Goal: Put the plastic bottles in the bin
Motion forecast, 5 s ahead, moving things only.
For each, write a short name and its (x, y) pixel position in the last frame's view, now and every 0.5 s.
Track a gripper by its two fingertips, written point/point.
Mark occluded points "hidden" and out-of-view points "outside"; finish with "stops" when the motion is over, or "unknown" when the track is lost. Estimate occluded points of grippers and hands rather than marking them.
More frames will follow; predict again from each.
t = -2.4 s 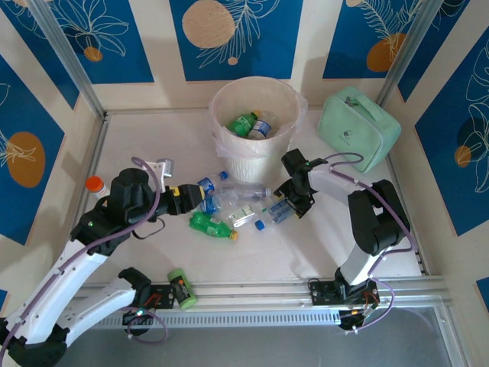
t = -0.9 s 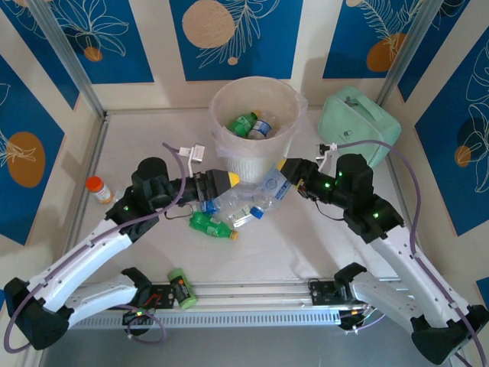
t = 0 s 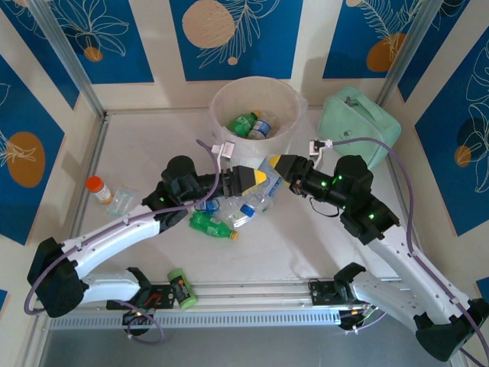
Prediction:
clear bottle with blue cap and pale label: (263, 183) (263, 183) (262, 187) (259, 175) (254, 128) (250, 99) (252, 106) (257, 121) (260, 130) stops
robot's left gripper: (262, 181)/(265, 177) (265, 181)/(267, 178) (264, 182)/(267, 179) (256, 177)/(262, 176) (242, 110)/(254, 110) (243, 94)/(257, 95) (235, 92)/(257, 92) (170, 123)/(196, 121) (177, 182)/(200, 180) (187, 181)/(208, 179) (190, 191)/(210, 188)
robot's right gripper: (271, 161)/(275, 167) (271, 161)/(275, 168) (274, 161)/(281, 173) (320, 175)/(333, 195) (315, 187)/(329, 207) (313, 191)/(326, 211) (308, 192)/(323, 211) (305, 192)/(320, 209) (293, 203)/(310, 219) (296, 213)/(314, 229) (290, 208)/(311, 225)

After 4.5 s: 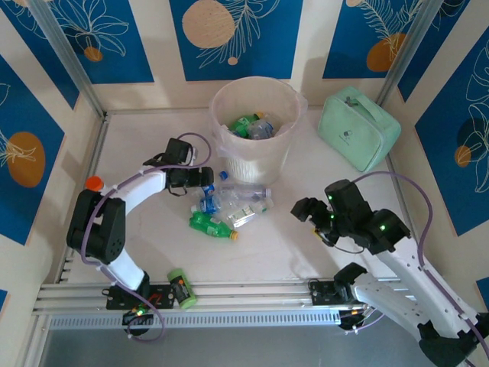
Pepsi bottle with blue cap: (205, 187) (205, 187) (202, 189) (199, 191) (202, 177) (206, 158) (219, 166) (222, 170) (232, 148) (247, 112) (249, 106)
green bottle with yellow cap: (212, 226) (212, 227) (207, 240) stops
robot's left gripper: (187, 181)/(209, 179) (190, 191)/(210, 188) (194, 198)/(213, 194) (195, 199)/(209, 197) (187, 180)/(201, 178) (209, 165)/(216, 165) (225, 173)/(227, 176) (227, 178)/(230, 181) (217, 172)/(227, 176) (178, 179)/(196, 170) (176, 211)/(194, 195)
robot's right gripper: (296, 212)/(314, 228) (290, 208)/(311, 225) (287, 207)/(308, 224) (288, 207)/(308, 224) (279, 183)/(300, 196) (239, 150)/(259, 155) (223, 137)/(239, 140) (224, 137)/(232, 138) (233, 129)/(238, 131) (269, 81)/(273, 85) (261, 65)/(271, 79)

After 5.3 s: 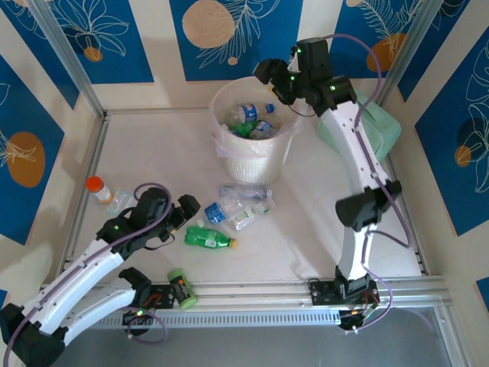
green bottle with yellow cap: (209, 238) (209, 238) (209, 238) (210, 239) (211, 239) (215, 232) (221, 212) (231, 194) (239, 179) (245, 159) (268, 92)
robot's left gripper: (176, 224)/(196, 206) (180, 239)/(198, 219) (184, 242)/(203, 222) (191, 243)/(208, 223) (195, 244)/(208, 228) (198, 235)/(208, 222) (210, 203)/(218, 191) (230, 182)/(234, 171) (233, 173)/(236, 162) (221, 170)/(228, 152) (177, 165)/(199, 157)
robot's right gripper: (257, 75)/(270, 87) (257, 145)/(276, 149) (258, 178)/(278, 180) (263, 190)/(283, 193) (264, 191)/(284, 194) (256, 198)/(276, 200) (239, 207)/(258, 205) (243, 199)/(261, 198) (248, 201)/(257, 200) (250, 191)/(257, 191) (272, 117)/(280, 119)

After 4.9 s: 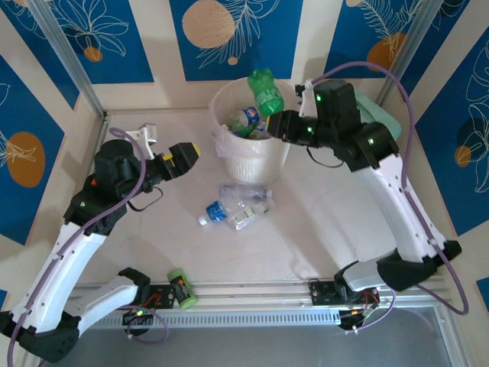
green bottle with yellow cap: (267, 95) (275, 80) (272, 115) stops
blue-label bottle with white cap: (223, 208) (223, 208) (223, 208) (223, 208) (227, 211) (231, 215) (231, 218) (231, 221) (229, 224) (228, 223) (227, 219)
robot's left gripper: (178, 157)/(198, 148) (176, 196)/(200, 190) (182, 203)/(205, 198) (194, 203)/(214, 198) (205, 206)/(222, 202) (214, 218)/(231, 216) (216, 218)/(233, 220) (219, 220)/(236, 224) (215, 225)/(234, 230) (215, 228)/(231, 233) (217, 223)/(231, 228)
robot's right gripper: (269, 125)/(277, 127) (274, 102)/(282, 104) (277, 103)/(295, 109) (267, 152)/(288, 154) (278, 193)/(299, 197) (277, 191)/(298, 196) (275, 193)/(297, 198) (272, 193)/(295, 199) (272, 190)/(295, 197) stops

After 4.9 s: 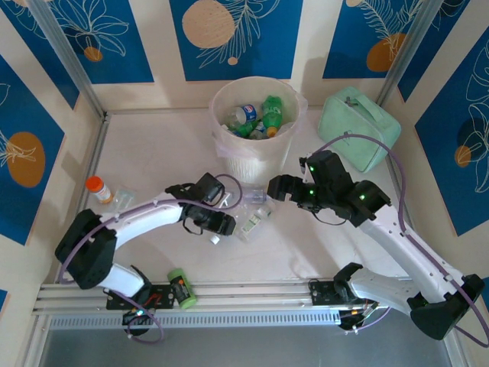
blue-label bottle with white cap: (228, 221) (227, 205) (228, 158) (234, 98) (239, 98) (252, 124) stops
clear bluish unlabelled bottle: (244, 196) (244, 196) (244, 196) (244, 196) (244, 196) (244, 196) (244, 196) (244, 196) (246, 197) (249, 202) (249, 207)
robot's left gripper: (217, 226)/(230, 230) (215, 213)/(229, 218) (216, 170)/(231, 173) (222, 111)/(239, 111) (223, 100)/(245, 97) (199, 117)/(222, 115) (187, 185)/(200, 177) (208, 185)/(215, 176) (218, 187)/(225, 180) (231, 201)/(239, 195) (232, 212)/(246, 207)
robot's right gripper: (271, 189)/(295, 197) (266, 186)/(288, 194) (266, 167)/(287, 177) (280, 188)/(301, 199) (283, 191)/(304, 203) (281, 191)/(303, 203) (275, 195)/(297, 205) (277, 194)/(299, 206) (278, 197)/(300, 209) (279, 198)/(300, 209) (283, 199)/(305, 212)

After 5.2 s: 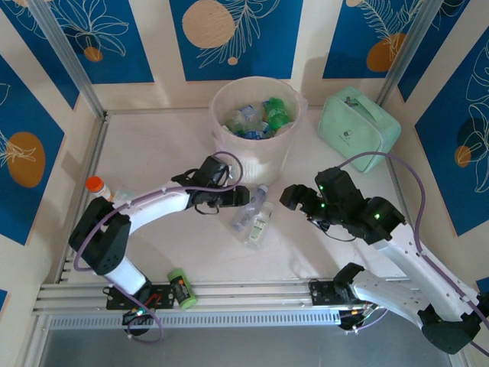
clear bluish unlabelled bottle: (249, 209) (251, 209) (247, 207) (248, 210) (247, 198) (246, 201) (246, 198) (244, 159) (242, 121) (241, 86) (243, 98)
robot's left gripper: (229, 202)/(247, 200) (232, 212)/(250, 218) (233, 216)/(247, 222) (233, 214)/(245, 220) (225, 209)/(236, 218) (227, 209)/(236, 218) (228, 208)/(237, 218) (216, 194)/(237, 212) (175, 184)/(204, 190) (186, 198)/(214, 202) (192, 200)/(219, 203)
robot's right gripper: (285, 198)/(307, 211) (288, 197)/(309, 211) (288, 196)/(309, 211) (289, 196)/(309, 211) (275, 180)/(292, 198) (256, 175)/(270, 192) (254, 178)/(264, 189) (255, 169)/(263, 177) (268, 82)/(274, 94) (254, 68)/(261, 80) (247, 71)/(260, 90)

